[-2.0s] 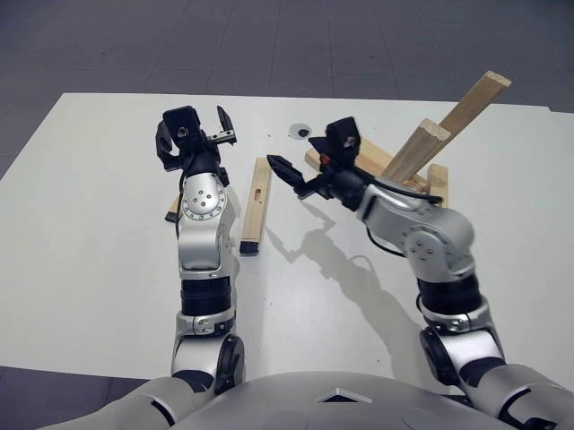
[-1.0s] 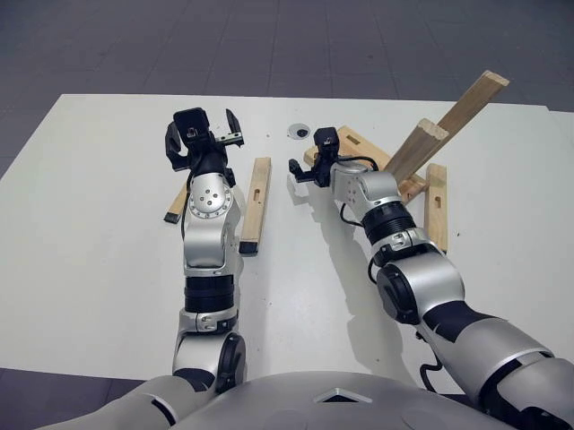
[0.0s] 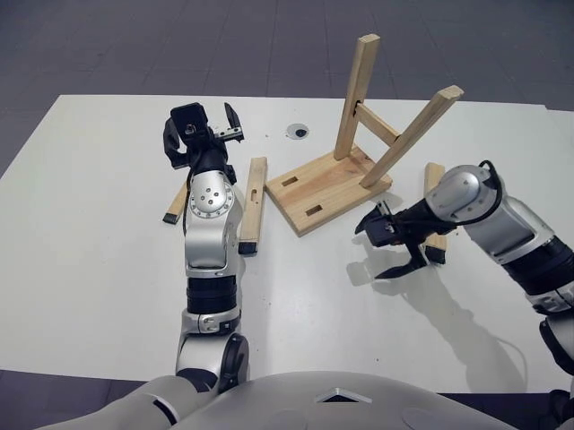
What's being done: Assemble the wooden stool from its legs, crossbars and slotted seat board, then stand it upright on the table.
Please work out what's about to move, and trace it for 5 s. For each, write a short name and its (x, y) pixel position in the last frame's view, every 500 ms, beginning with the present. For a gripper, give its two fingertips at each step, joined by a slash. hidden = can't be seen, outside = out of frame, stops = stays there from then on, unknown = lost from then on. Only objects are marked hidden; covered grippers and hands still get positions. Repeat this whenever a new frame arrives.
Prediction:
slotted wooden seat board with two legs and crossbar attached: (357, 152) (358, 152) (363, 151) (369, 150) (374, 150) (374, 150) (374, 150) (352, 142) (349, 143) (346, 143) (344, 144)
left gripper: (170, 118)/(226, 103) (169, 125)/(224, 108) (167, 126)/(222, 109) (165, 127)/(219, 109) (163, 127)/(217, 109) (164, 127)/(219, 110) (164, 127)/(220, 112) (166, 128)/(221, 114) (163, 153)/(212, 145) (160, 178)/(204, 177) (161, 195)/(194, 199)
right gripper: (375, 278)/(355, 232) (300, 236)/(318, 199) (322, 232)/(332, 189) (344, 228)/(346, 180) (366, 224)/(360, 170) (541, 0)/(572, 0) (481, 111)/(543, 123) (408, 64)/(470, 46) (412, 87)/(473, 69) (415, 109)/(476, 92) (417, 109)/(479, 96)

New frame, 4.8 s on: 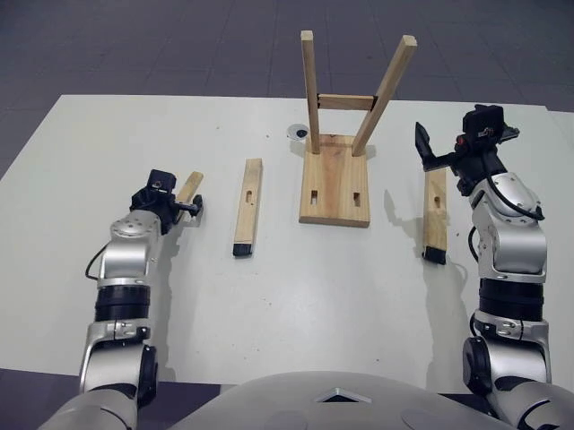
short wooden crossbar with black tip: (184, 198) (182, 198) (178, 197) (190, 124) (309, 11) (318, 17) (327, 23) (335, 30) (331, 30) (326, 30) (469, 77)
left gripper: (158, 193)/(199, 196) (165, 200)/(188, 204) (167, 202)/(179, 207) (175, 136)/(195, 142) (296, 0)/(326, 14) (306, 5)/(332, 23) (315, 11)/(339, 32) (325, 16)/(345, 41) (320, 17)/(345, 46) (316, 18)/(345, 52) (209, 51)/(263, 62)
right gripper: (417, 122)/(478, 106) (417, 90)/(479, 82) (411, 75)/(473, 70) (435, 21)/(451, 25) (340, 0)/(361, 0) (334, 0)/(356, 0) (327, 0)/(351, 0) (321, 0)/(346, 0) (325, 0)/(349, 0) (329, 0)/(351, 0) (481, 47)/(498, 51)

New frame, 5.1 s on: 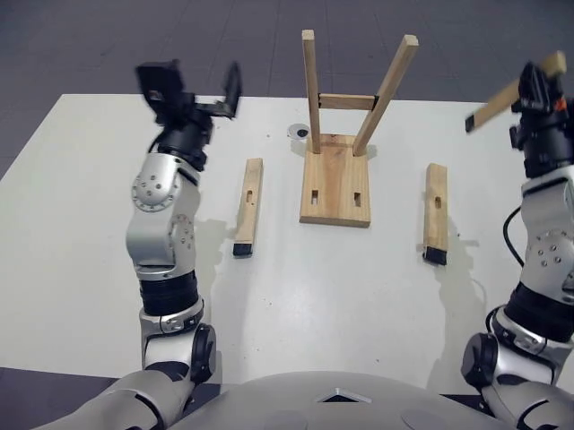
short wooden crossbar with black tip: (515, 92) (487, 178) (474, 182) (469, 182) (468, 181) (466, 177) (459, 176) (450, 176) (443, 176) stops
left gripper: (173, 61)/(235, 62) (135, 77)/(197, 64) (148, 75)/(209, 64) (154, 75)/(214, 64) (160, 75)/(219, 65) (166, 70)/(225, 61) (168, 62)/(228, 53) (168, 53)/(231, 45) (168, 47)/(232, 38) (165, 47)/(229, 35) (162, 47)/(225, 32)
right gripper: (528, 63)/(544, 68) (502, 159)/(514, 163) (491, 163)/(503, 168) (485, 163)/(497, 168) (483, 161)/(495, 165) (477, 157)/(490, 161) (462, 165)/(475, 169) (444, 182)/(457, 185) (430, 187)/(448, 189) (438, 146)/(474, 149) (446, 105)/(499, 108)

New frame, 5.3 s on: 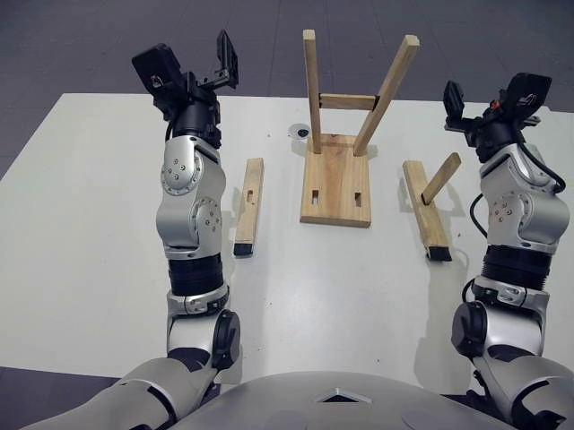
slotted wooden leg with black tip: (426, 211) (425, 209) (425, 208) (424, 206) (424, 206) (424, 205) (423, 204) (422, 202) (423, 202) (423, 202) (452, 154)
left gripper: (160, 47)/(222, 30) (161, 53)/(222, 37) (162, 59)/(222, 44) (163, 65)/(222, 52) (178, 65)/(236, 52) (187, 65)/(246, 54) (187, 68)/(245, 56) (186, 72)/(244, 60) (181, 84)/(237, 70) (204, 91)/(262, 81) (210, 85)/(256, 75)
right gripper: (450, 81)/(515, 84) (441, 83)/(503, 86) (432, 86)/(492, 87) (422, 89)/(481, 89) (529, 0)/(572, 0) (430, 103)/(489, 102) (415, 124)/(473, 123) (412, 137)/(469, 134) (453, 113)/(512, 105) (409, 195)/(458, 182) (426, 170)/(471, 158)

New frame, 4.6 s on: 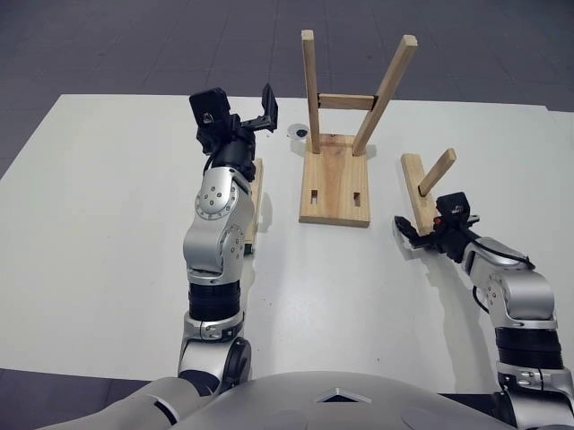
slotted wooden leg with black tip: (422, 202) (459, 142) (496, 82) (533, 22) (457, 30) (381, 38) (404, 18) (423, 5) (393, 13) (359, 26) (354, 28)
short wooden crossbar with black tip: (437, 172) hidden hidden hidden hidden (392, 20) hidden hidden hidden hidden hidden
left gripper: (211, 92)/(268, 83) (209, 83)/(254, 73) (208, 74)/(239, 62) (206, 64)/(224, 51) (278, 32)/(300, 26) (350, 0)/(377, 0) outside outside (274, 0)/(309, 0) (277, 0)/(312, 0) (281, 0)/(313, 0)
right gripper: (396, 217)/(442, 202) (433, 158)/(479, 148) (471, 100)/(515, 93) (509, 41)/(552, 38) (441, 53)/(479, 38) (373, 65)/(406, 38) (396, 38)/(430, 12) (406, 11)/(452, 3) (381, 27)/(421, 8) (354, 55)/(385, 22) (348, 61)/(380, 27)

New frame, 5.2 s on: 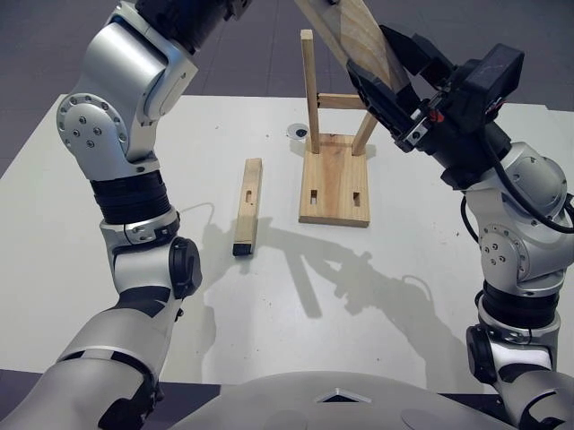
slotted wooden leg with black tip: (354, 28) (358, 28) (277, 52) (260, 95) (268, 125) (271, 150) (283, 150) (291, 152) stops
short wooden crossbar with black tip: hidden hidden (326, 28) (312, 82) (314, 114) (312, 141) (328, 156) (334, 167) stops
left gripper: (283, 0)/(312, 0) (280, 0)/(307, 0) (222, 5)/(249, 3) (215, 32)/(240, 26) (227, 72)/(252, 66) (235, 99)/(258, 96) (258, 101)/(283, 100) (272, 109)/(297, 110) (273, 110)/(303, 110) (239, 85)/(289, 83) (148, 0)/(213, 0)
right gripper: (348, 60)/(380, 25) (345, 69)/(397, 33) (349, 189)/(381, 155) (353, 227)/(382, 208) (332, 226)/(361, 206) (329, 226)/(359, 206) (344, 202)/(381, 178) (347, 196)/(389, 175) (341, 194)/(381, 175) (342, 191)/(380, 170) (352, 193)/(392, 176)

